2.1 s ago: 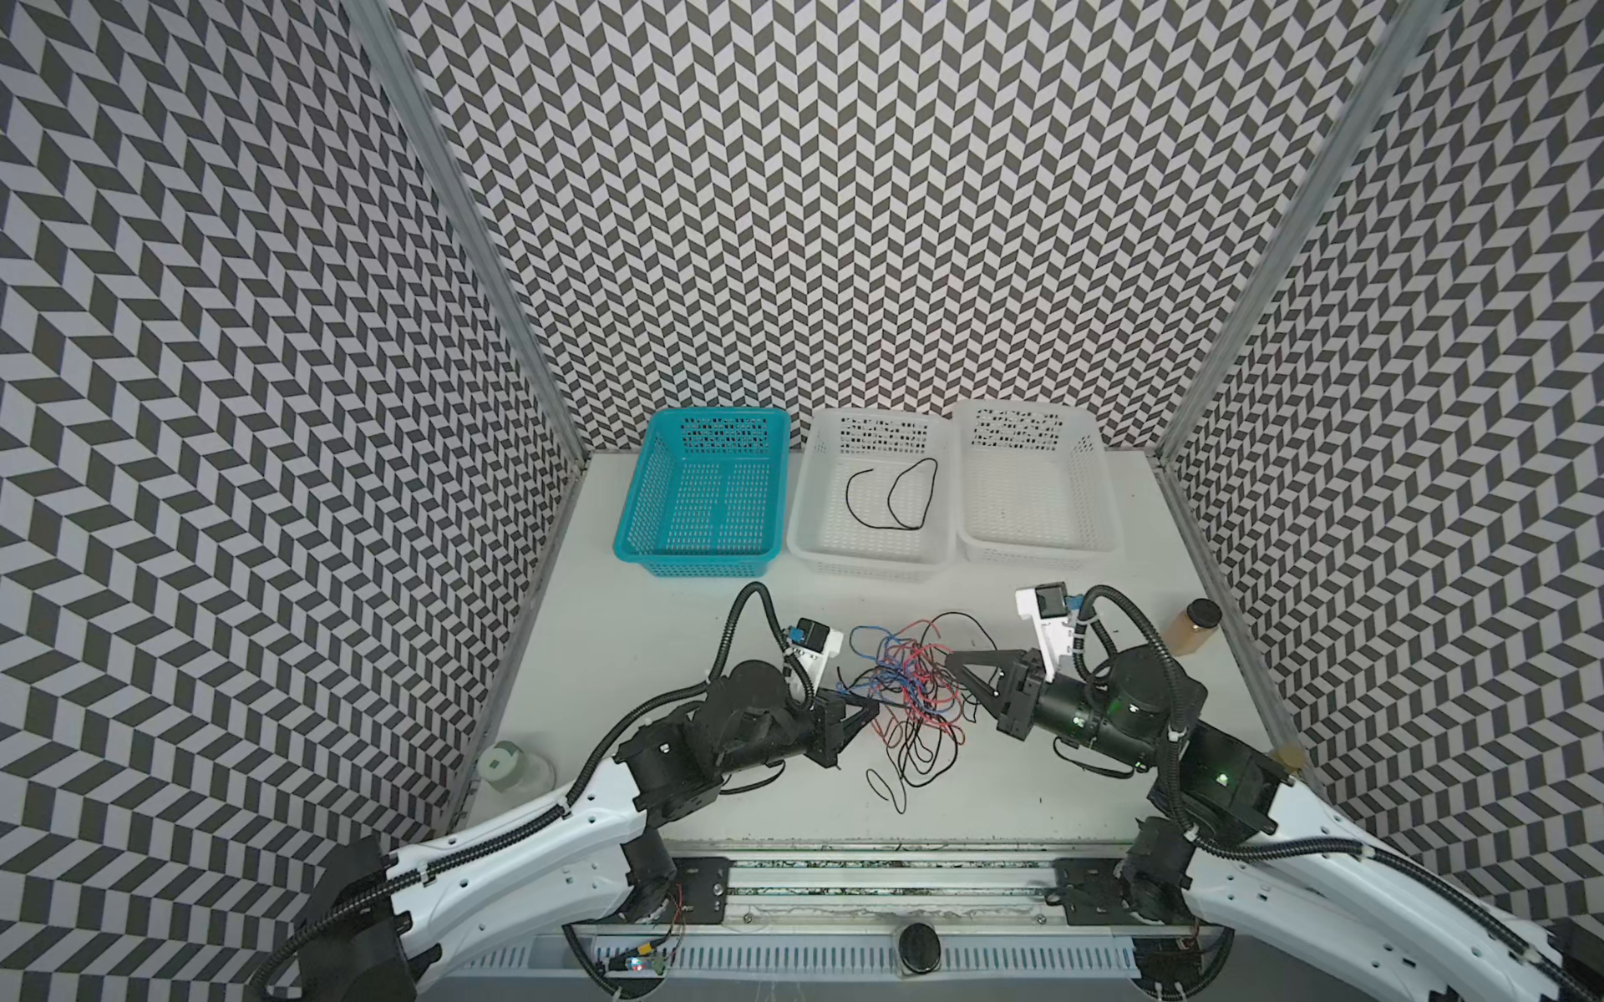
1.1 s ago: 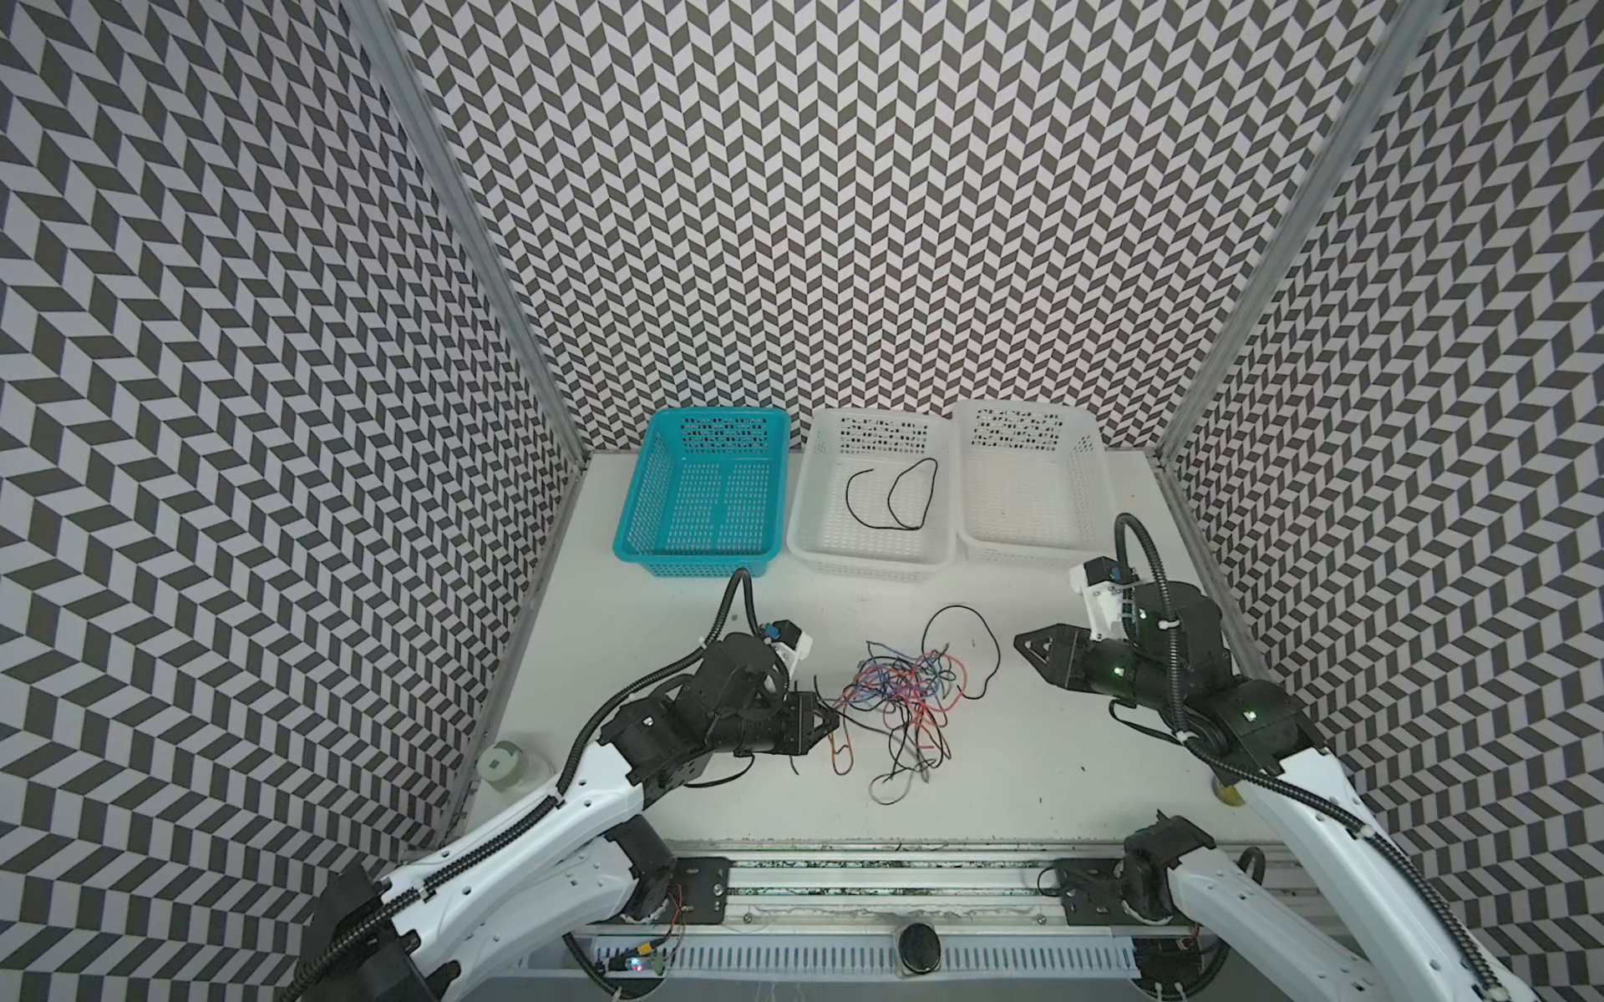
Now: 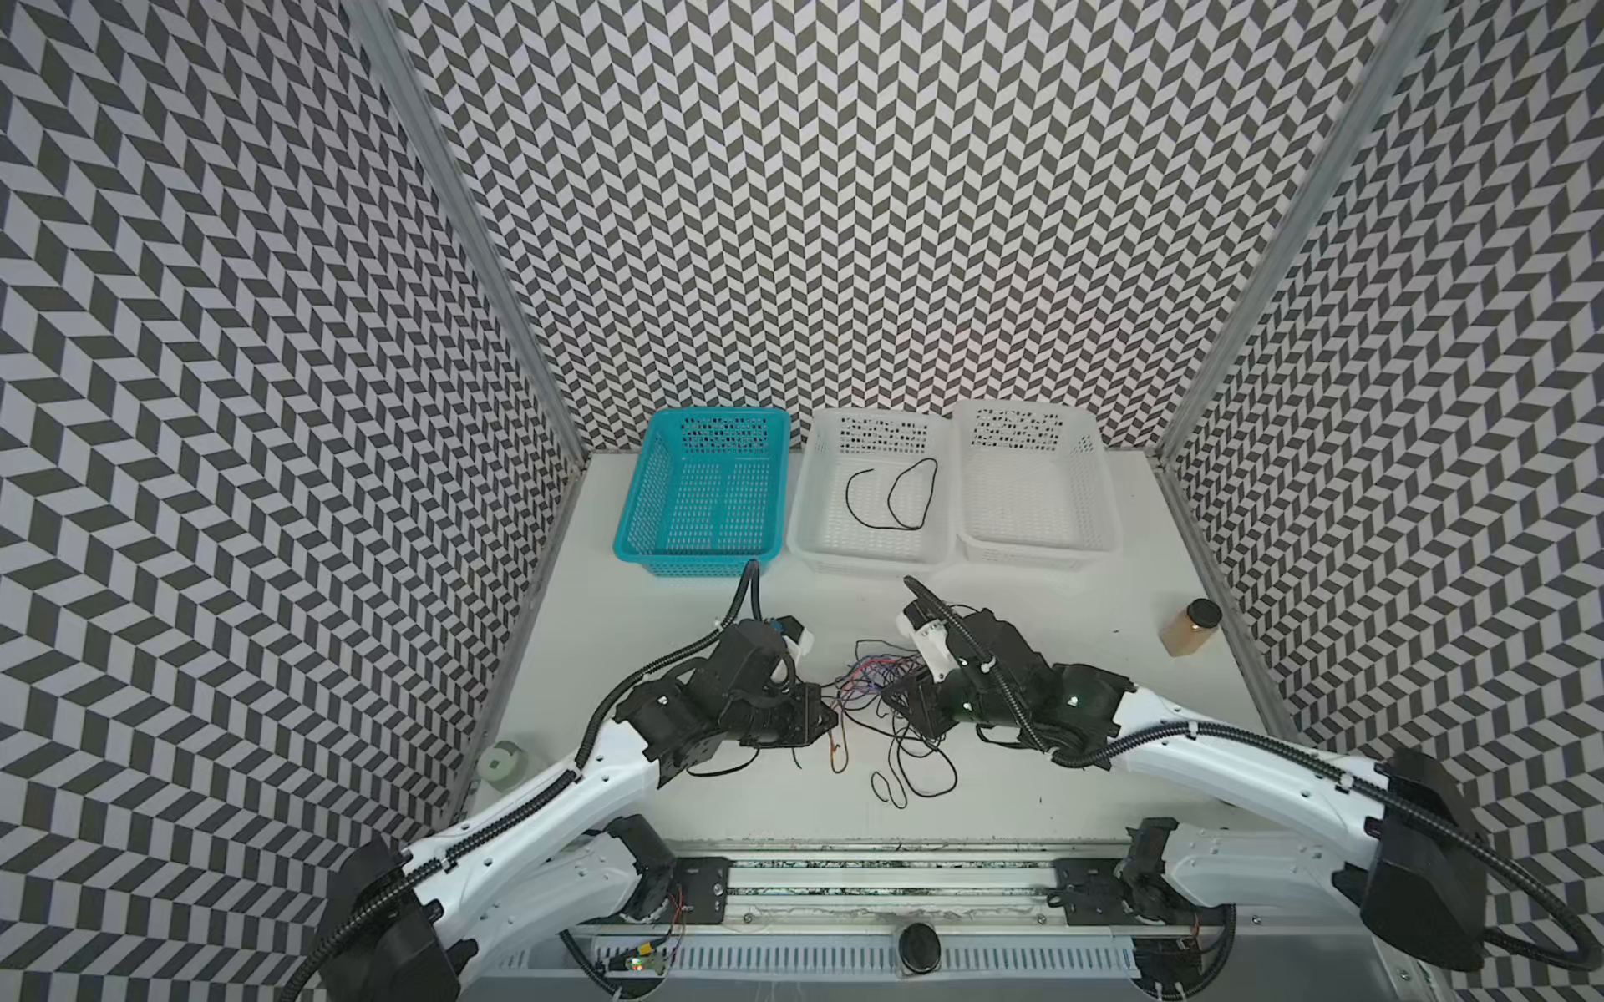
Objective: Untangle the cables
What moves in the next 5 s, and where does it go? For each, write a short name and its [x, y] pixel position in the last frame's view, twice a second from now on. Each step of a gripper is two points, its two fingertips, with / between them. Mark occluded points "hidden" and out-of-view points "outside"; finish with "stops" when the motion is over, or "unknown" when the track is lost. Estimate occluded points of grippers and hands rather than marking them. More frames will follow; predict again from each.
tangled cable bundle: [885, 684] [887, 671] [890, 651] [877, 646] [862, 638] [848, 640] [848, 642] [853, 647] stops
thin black cable: [907, 701] [907, 686] [937, 650] [971, 639] [1008, 611] [1037, 586] [1031, 563] [1011, 537] [991, 511] [950, 494] [900, 490]
long black cable: [902, 757] [880, 746] [852, 755] stops
red cable: [890, 681] [892, 669] [904, 651] [890, 648] [875, 637] [863, 637] [863, 640] [870, 646] stops
red cable: [857, 704] [852, 696] [837, 683] [826, 677] [815, 671] stops
robot's left gripper: [834, 721]/[836, 721] [828, 717]/[830, 717] [803, 700]/[804, 700] [794, 706]/[795, 705] [774, 683]/[776, 683] [763, 688]/[764, 688] [764, 686]/[766, 686] [765, 683]/[767, 683] [778, 686]/[779, 686] stops
robot's right gripper: [875, 686]/[889, 679] [909, 640]/[909, 640] [1027, 618]/[1027, 618] [1089, 602]/[1089, 602] [1137, 548]/[1137, 548] [1243, 505]/[1243, 505] [1309, 459]/[1309, 459] [1173, 496]/[1173, 496] [1061, 418]/[1061, 418] [951, 347]/[951, 347] [915, 393]/[915, 393]

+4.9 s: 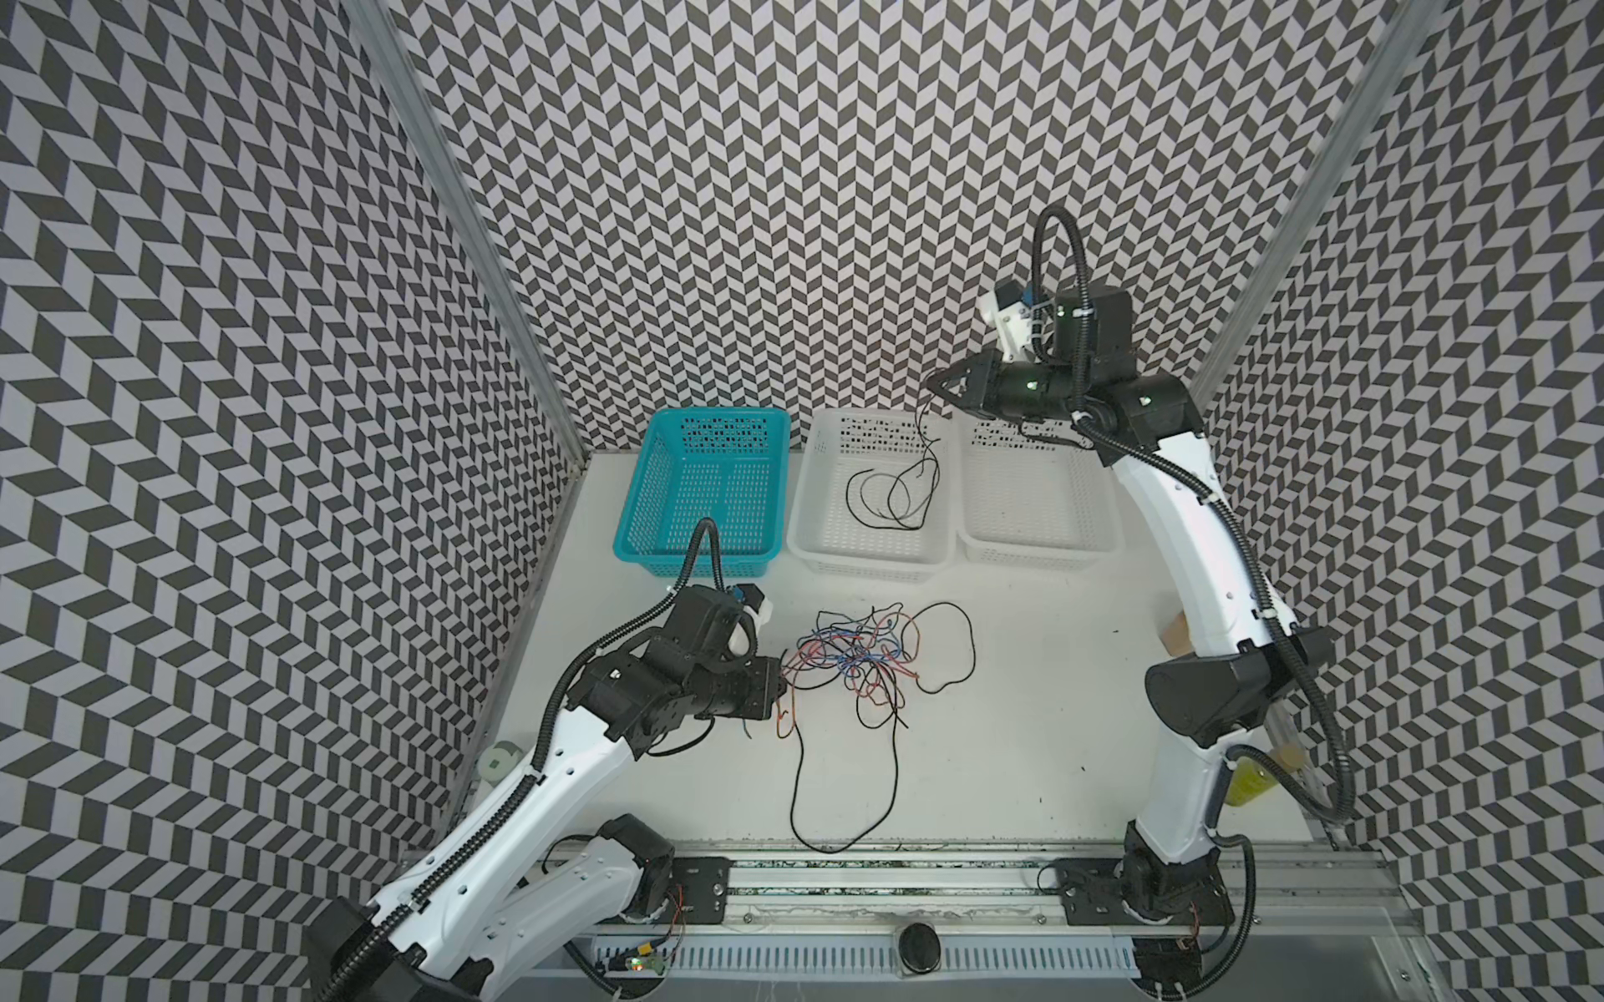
tangled cable bundle: [860, 654] [860, 657] [860, 660] [859, 665] [867, 671] [867, 671] [892, 644] [934, 624] [958, 621] [976, 621] [958, 638]
thin black cable: [902, 486] [889, 505] [877, 524] stops
red cable: [877, 654] [877, 659] [877, 664] [877, 673] [890, 681] [890, 681] [920, 654] [964, 628] [988, 619] [1003, 616] [974, 639]
red cable: [810, 674] [811, 676] [813, 678] [816, 680] [822, 686] [822, 686] [840, 666] [872, 644] [876, 644] [900, 648] [944, 664]
robot's left gripper: [783, 687]/[784, 687] [783, 687]/[784, 687] [784, 688]/[786, 688] [790, 691]/[792, 691] [797, 696]/[798, 696] [796, 696]/[798, 696] [806, 681]/[807, 681] [823, 668]/[824, 668] [814, 675]/[815, 675] [805, 680]/[807, 680] [791, 673]/[825, 688]
robot's right gripper: [931, 377]/[931, 377] [889, 447]/[898, 448] [878, 486]/[904, 481] [839, 637]/[859, 615] [846, 621]/[865, 603] [847, 622]/[856, 614] [918, 578]/[918, 578] [1002, 548]/[1002, 548] [1107, 558]/[1107, 558] [1086, 559]/[1086, 559] [1017, 575]/[1017, 575]

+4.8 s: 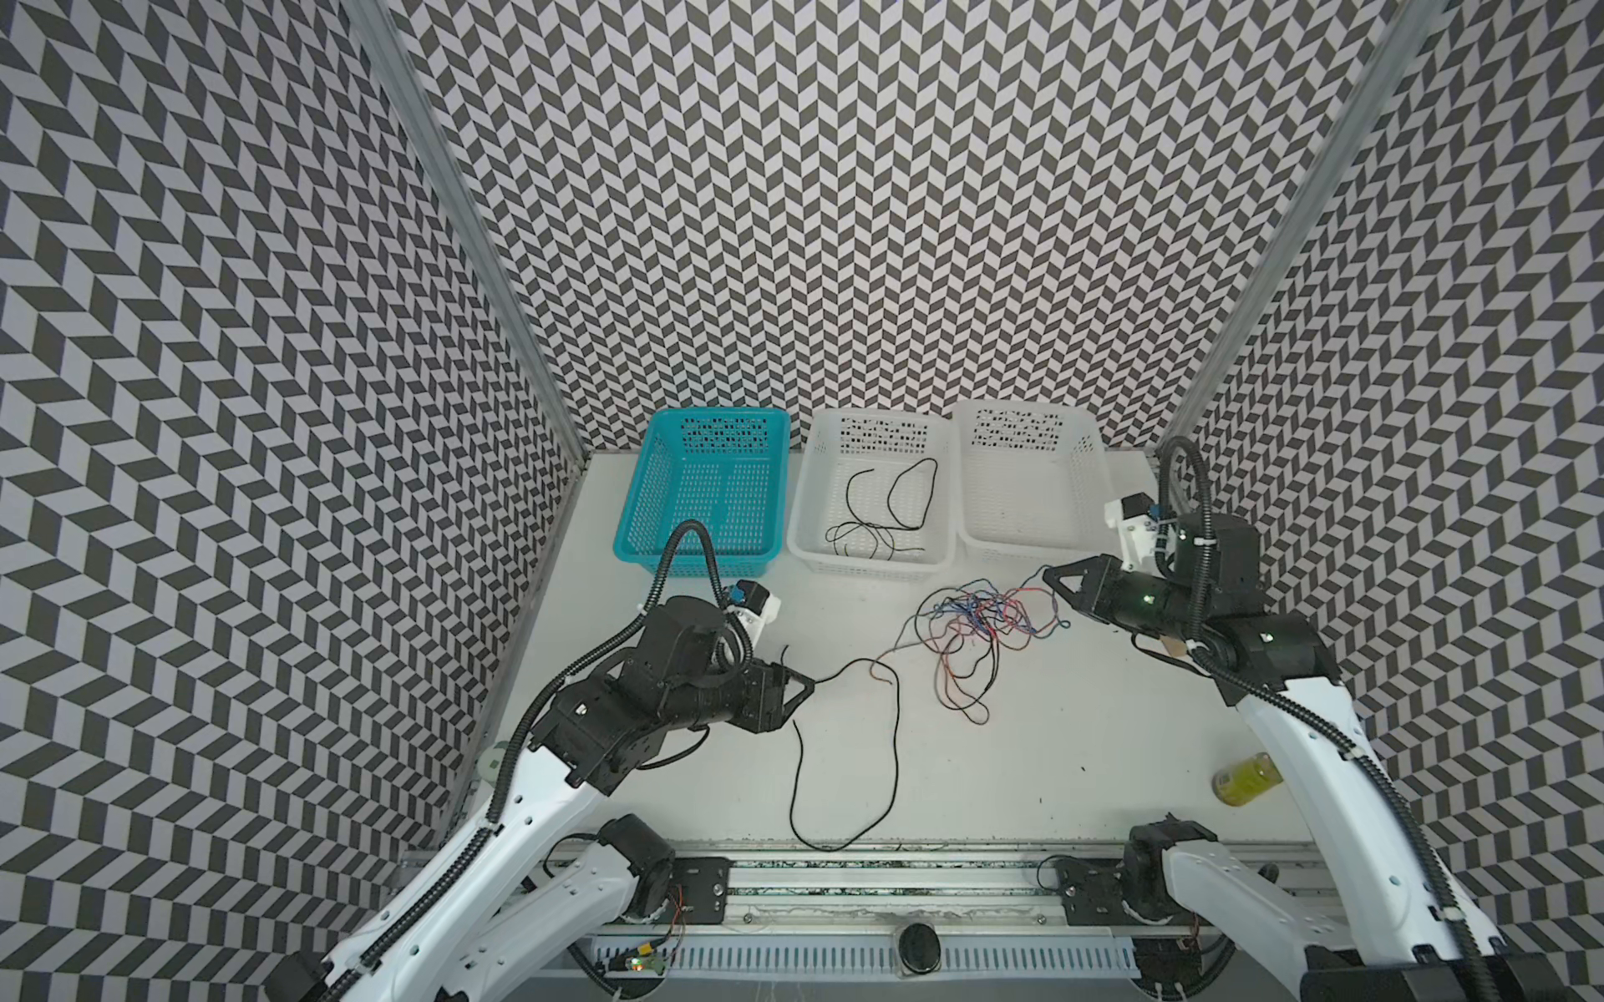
tangled cable bundle: [972, 629] [937, 651] [917, 661] [911, 673] [909, 686] [910, 693] [894, 675] [867, 652] [850, 657] [859, 652] [866, 653]
long black cable: [847, 757] [847, 757] [843, 758] [841, 761] [840, 763] [840, 764] [834, 764] [826, 764] stops
red cable: [990, 631] [950, 651] [936, 659] [930, 671] [927, 684] [928, 686] [916, 659] [894, 630] [870, 631] [884, 618] [910, 613]
red cable: [960, 661] [920, 669] [900, 683] [893, 697] [891, 712] [892, 720] [879, 703] [855, 682] [838, 684] stops
robot's left gripper: [783, 677]/[813, 686] [821, 661]/[864, 673] [856, 675]/[884, 683] [845, 648]/[880, 656] [864, 669]/[891, 677] [882, 695]/[886, 696] [849, 680]/[851, 681] [837, 668]/[839, 668] [826, 670]/[828, 671] [819, 663]/[821, 664] [817, 656]/[819, 657]
robot's right gripper: [1045, 571]/[1045, 571] [976, 590]/[976, 590] [950, 600]/[950, 600] [937, 629]/[937, 629] [934, 634]/[934, 634] [938, 631]/[938, 631] [977, 617]/[995, 599] [887, 672]/[899, 657] [843, 652]/[860, 646] [861, 641]/[862, 641] [948, 636]/[948, 636]

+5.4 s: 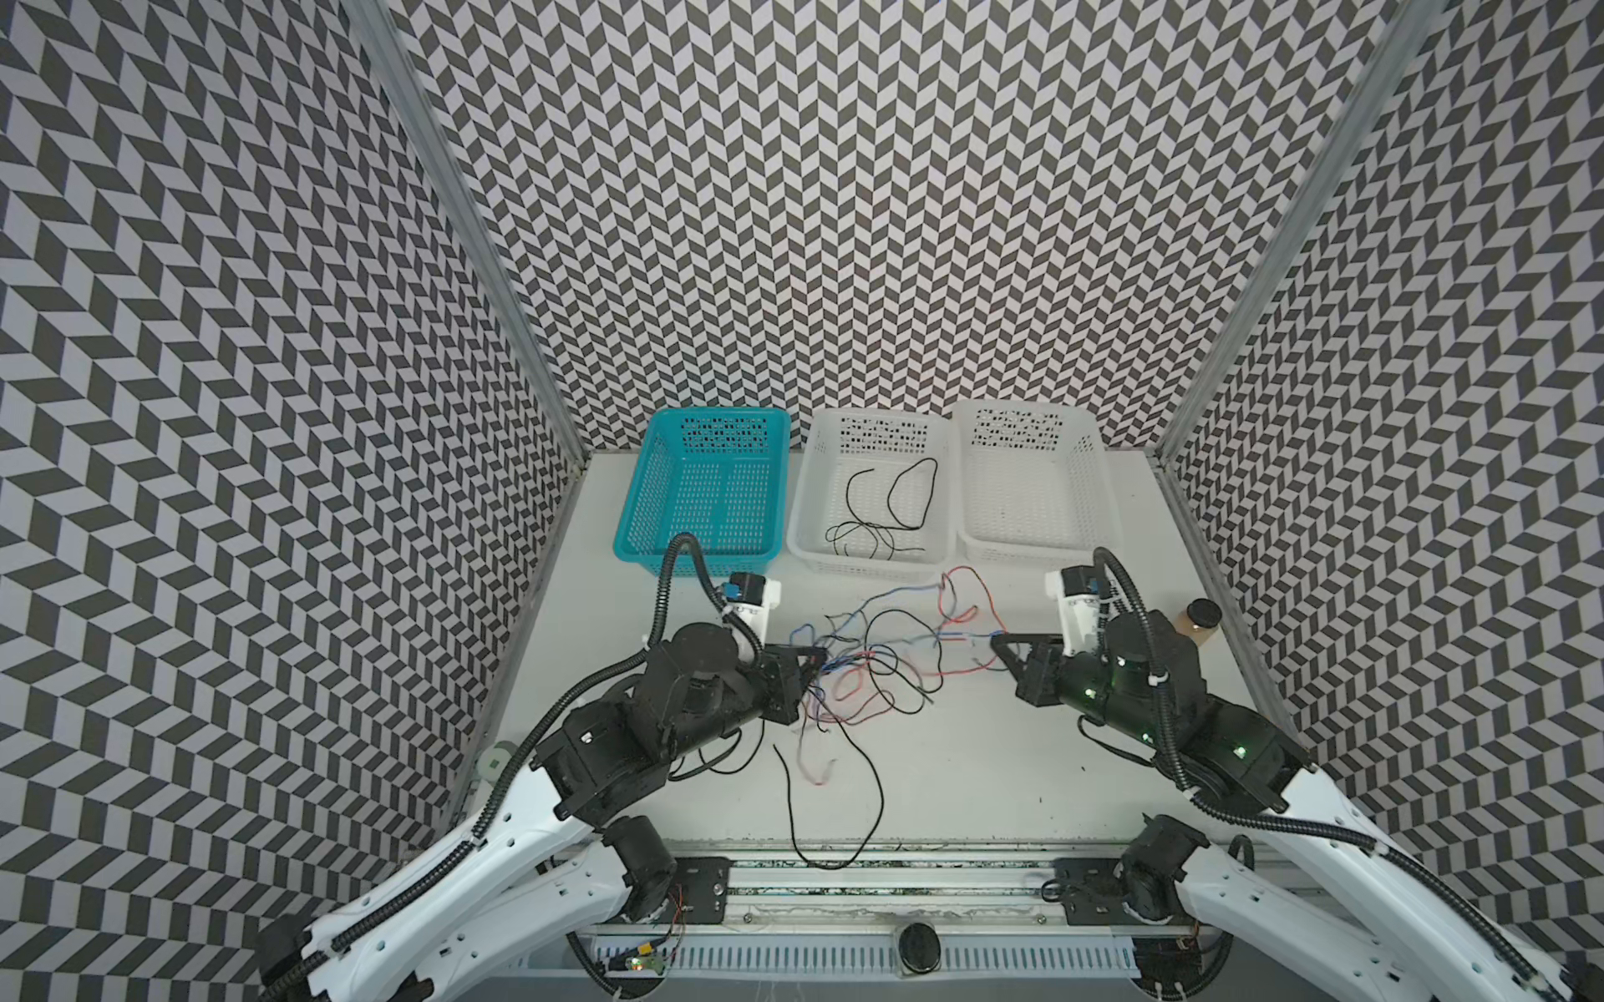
tangled cable bundle: [870, 664] [837, 674] [835, 674] [832, 674] [830, 674] [835, 679] [837, 681] [837, 681] [837, 665] [820, 679] [828, 677]
long black cable: [819, 777] [797, 787] [797, 787] [797, 787] [797, 787] [797, 787] [797, 787] [797, 787] [792, 789] stops
red cable: [952, 626] [962, 639] [926, 660] [921, 669] [919, 677] [935, 683] [951, 680] [966, 665] [1056, 580] [1097, 554] [953, 509]
red cable: [837, 694] [805, 701] [807, 700] [811, 698] [815, 697] [815, 701] [814, 705] [812, 709] [805, 697] [787, 703] [789, 703]
robot's left gripper: [817, 651]/[819, 652] [785, 659]/[787, 659] [804, 664]/[806, 664] [808, 656]/[810, 656] [799, 650]/[800, 650] [800, 653]/[802, 653] [808, 659]/[810, 659] [800, 667]/[801, 667] [771, 677]/[773, 677] [747, 681]/[749, 681] [765, 662]/[767, 663]
robot's right gripper: [994, 635]/[994, 635] [1018, 634]/[1038, 634] [899, 683]/[923, 658] [840, 688]/[859, 674] [904, 653]/[904, 653] [958, 640]/[972, 636] [943, 647]/[969, 639] [960, 635]/[961, 635] [1108, 543]/[1108, 543] [1198, 532]/[1198, 532] [977, 478]/[977, 478]

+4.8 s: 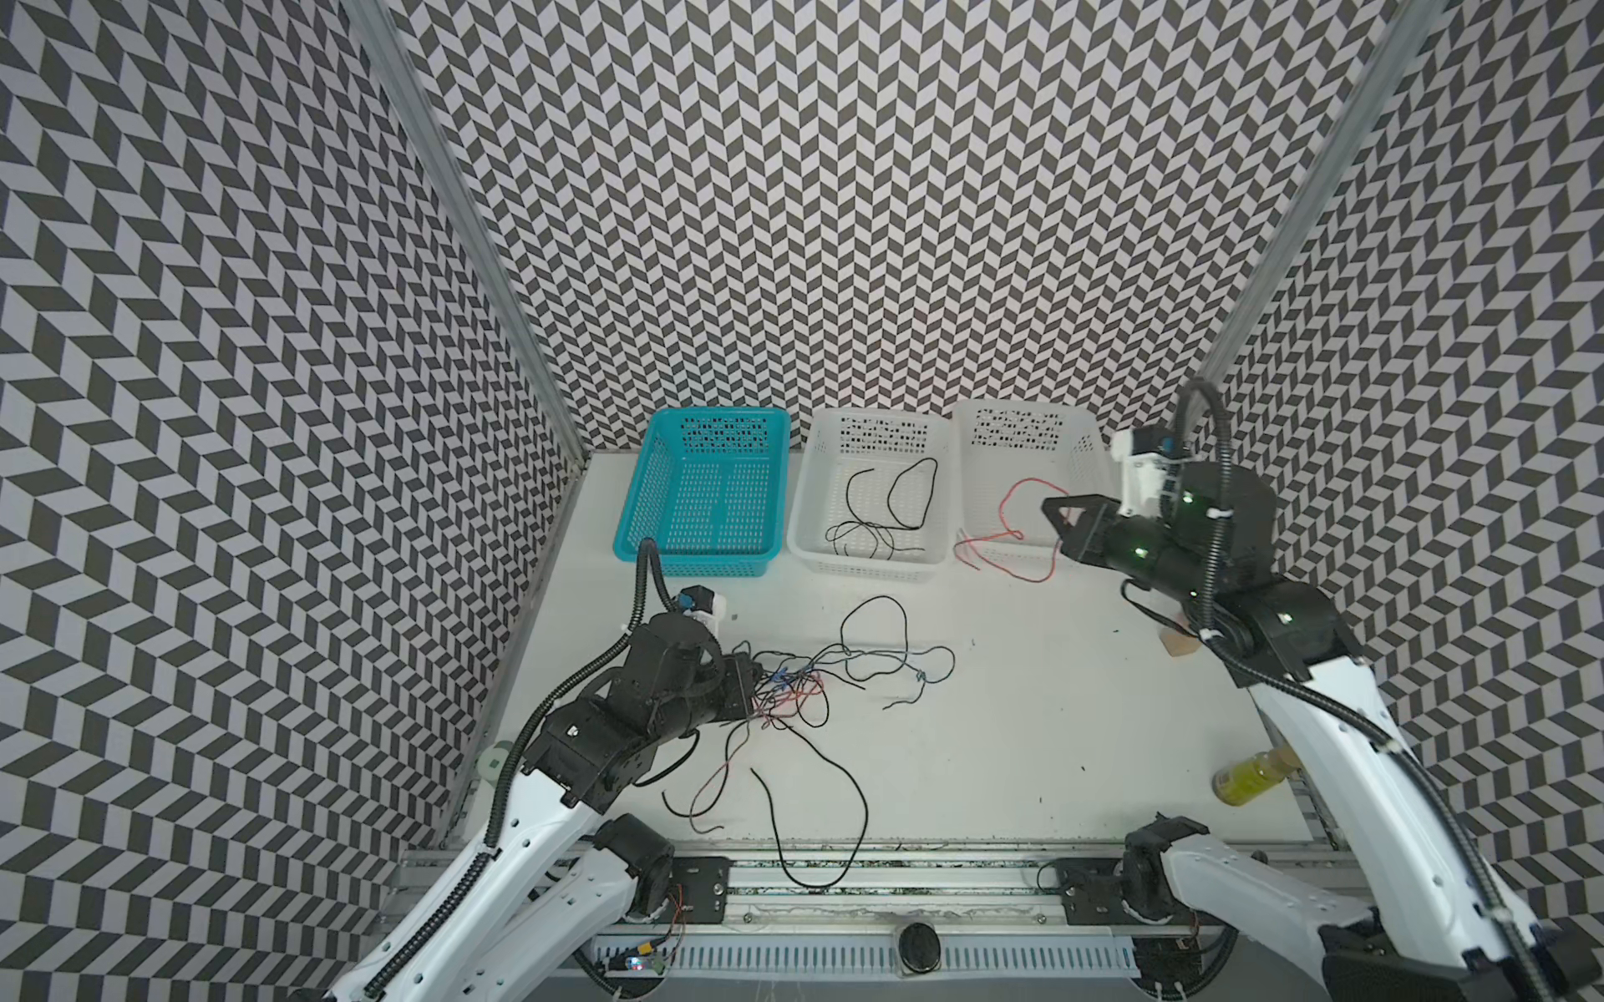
tangled cable bundle: [825, 674] [835, 684] [839, 686] [840, 686] [840, 686] [840, 686] [840, 686] [840, 686] [859, 654] [883, 657] [900, 663]
red cable: [1015, 534] [830, 461] [756, 494] [710, 497] stops
red cable: [787, 701] [792, 706] [792, 708] [792, 709] [792, 709] [792, 709] [793, 709] [794, 709] [838, 674] [851, 678] [828, 693]
robot's left gripper: [756, 670]/[758, 670] [772, 667]/[774, 668] [771, 670]/[773, 670] [772, 670]/[774, 671] [774, 672]/[775, 672] [776, 673]/[778, 674] [776, 674]/[778, 675] [773, 674]/[779, 675] [774, 668]/[775, 669] [735, 659]/[736, 659] [692, 655]/[693, 655]
robot's right gripper: [1048, 500]/[1048, 500] [861, 416]/[861, 416] [769, 445]/[771, 445] [761, 462]/[785, 457] [855, 530]/[878, 508] [877, 679]/[893, 651] [868, 709]/[882, 681] [872, 704]/[872, 703] [957, 621]/[957, 621] [1020, 625]/[1020, 625] [1068, 645]/[1068, 645]

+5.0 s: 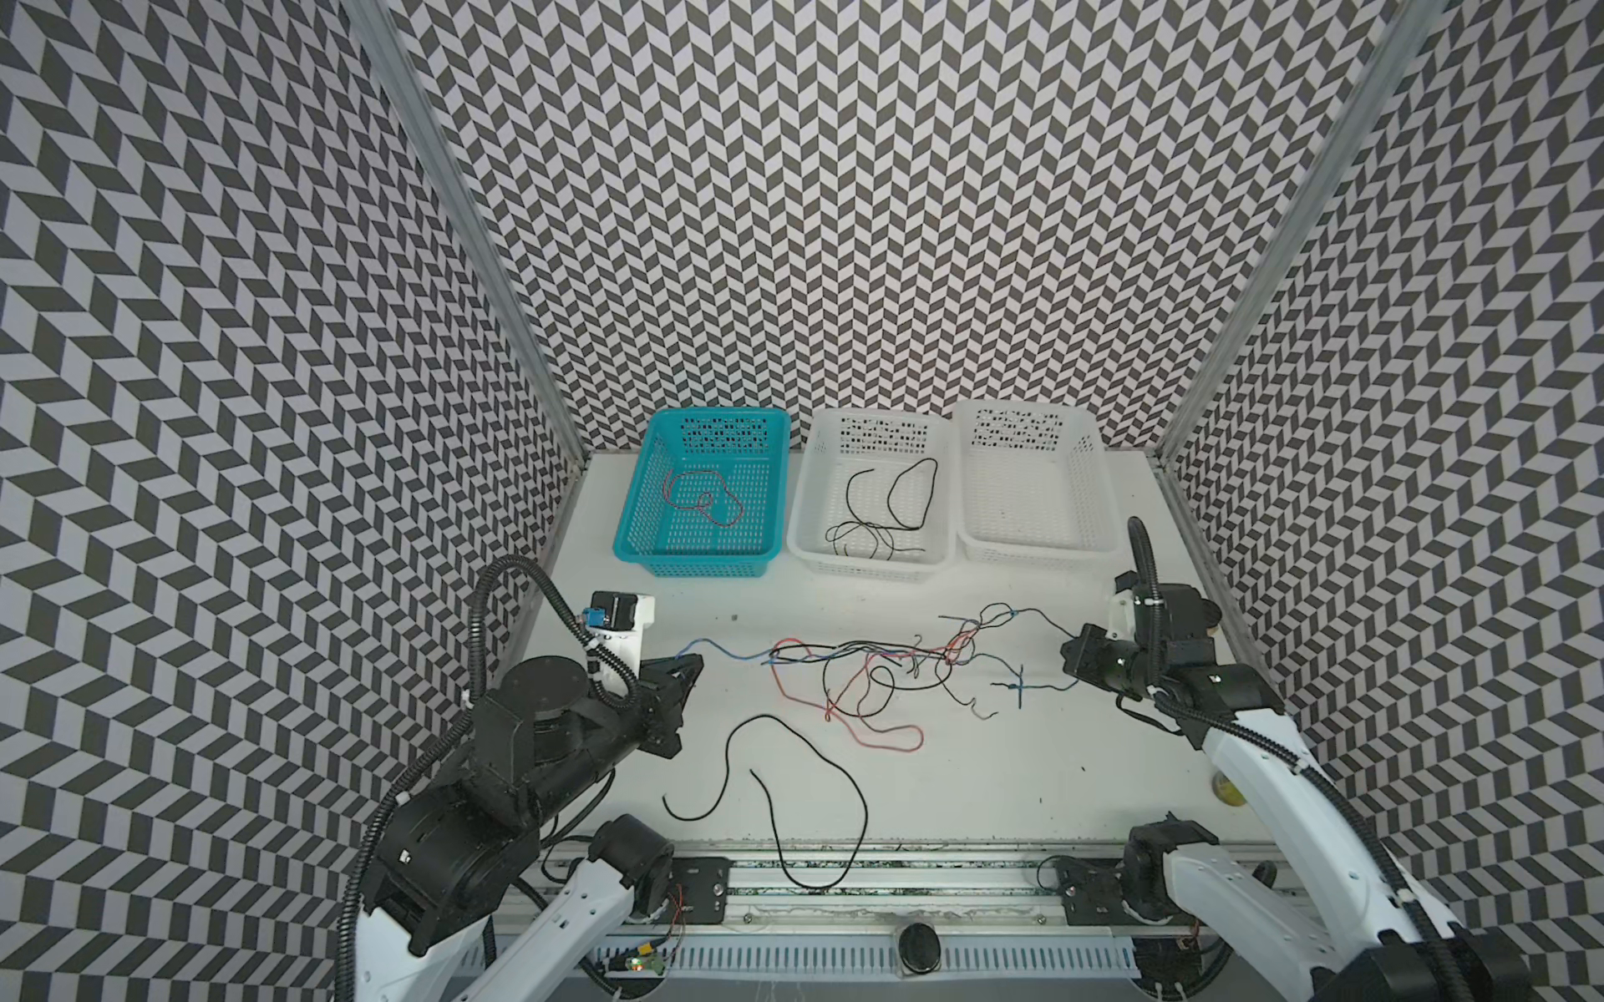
tangled cable bundle: [897, 664] [930, 657] [890, 680] stops
red cable: [832, 694] [769, 685] [795, 686] [789, 679] [783, 671] [788, 671] [789, 670] [786, 679] [818, 676] [847, 598] [760, 507]
robot's left gripper: [697, 657]/[698, 657] [696, 635]/[697, 635] [740, 635]/[742, 635] [762, 625]/[764, 625] [776, 619]/[778, 619] [788, 619]/[789, 619] [786, 618]/[787, 618] [782, 619]/[783, 619] [767, 644]/[768, 644] [746, 654]/[747, 654] [741, 666]/[742, 666]
robot's right gripper: [1066, 645]/[1066, 645] [1088, 655]/[1088, 655] [1028, 605]/[1053, 610] [847, 680]/[864, 659] [776, 679]/[795, 657] [751, 700]/[769, 678] [762, 669]/[780, 652] [764, 666]/[764, 666] [811, 670]/[811, 670] [889, 599]/[889, 599] [772, 450]/[772, 450]

